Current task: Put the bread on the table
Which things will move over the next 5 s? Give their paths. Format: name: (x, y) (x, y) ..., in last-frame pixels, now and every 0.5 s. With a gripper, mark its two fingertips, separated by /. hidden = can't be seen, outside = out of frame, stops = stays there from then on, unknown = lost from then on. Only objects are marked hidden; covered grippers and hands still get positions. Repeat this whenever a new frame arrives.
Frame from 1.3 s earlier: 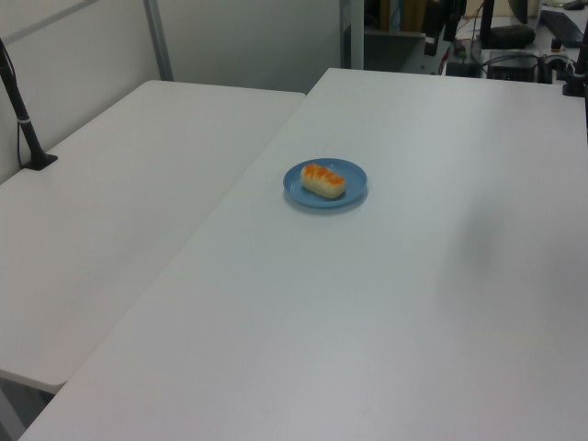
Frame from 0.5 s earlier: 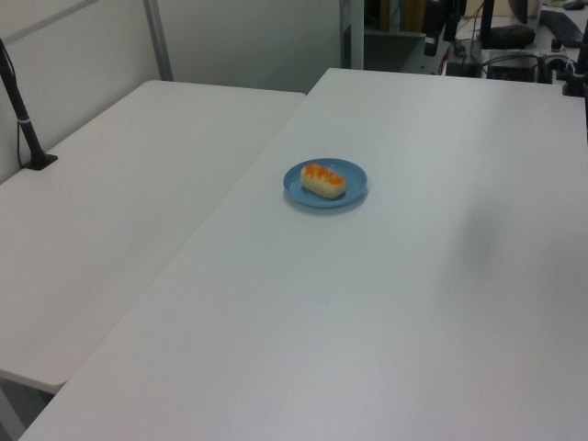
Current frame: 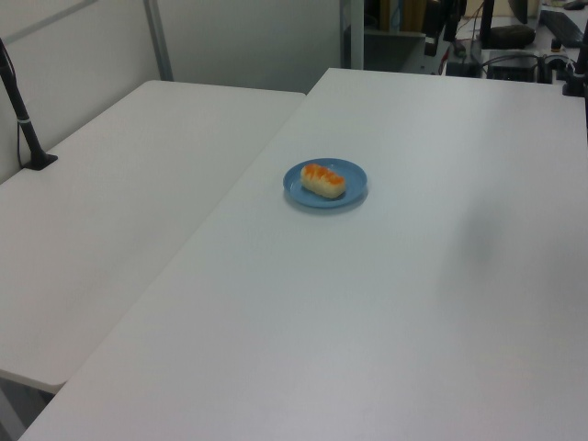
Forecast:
bread loaf: (322, 181) (322, 181) (322, 181) (322, 181) (322, 181) (322, 181) (322, 181) (322, 181) (322, 171) (341, 145) (384, 123)
gripper: (448, 42)/(430, 56) (449, 44)/(434, 58) (448, 44)/(436, 59) (433, 54)/(419, 68) (397, 91)/(372, 102) (361, 135)/(334, 145) (352, 156)/(324, 167) (344, 171)/(316, 180) (334, 178)/(319, 184) (344, 147)/(337, 152) (392, 116)/(388, 123)

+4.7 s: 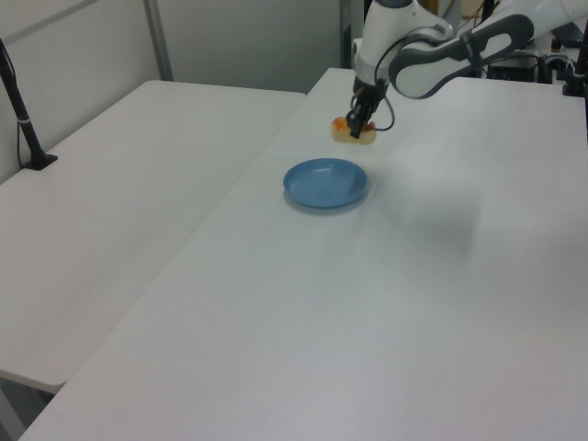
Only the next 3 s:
bread loaf: (354, 131) (401, 118) (433, 125) stops
gripper: (360, 131)/(354, 138) (408, 114)/(404, 121) (439, 122)/(437, 129) (443, 115)/(437, 132) (451, 97)/(440, 110) (467, 47)/(444, 55) (453, 44)/(426, 52)

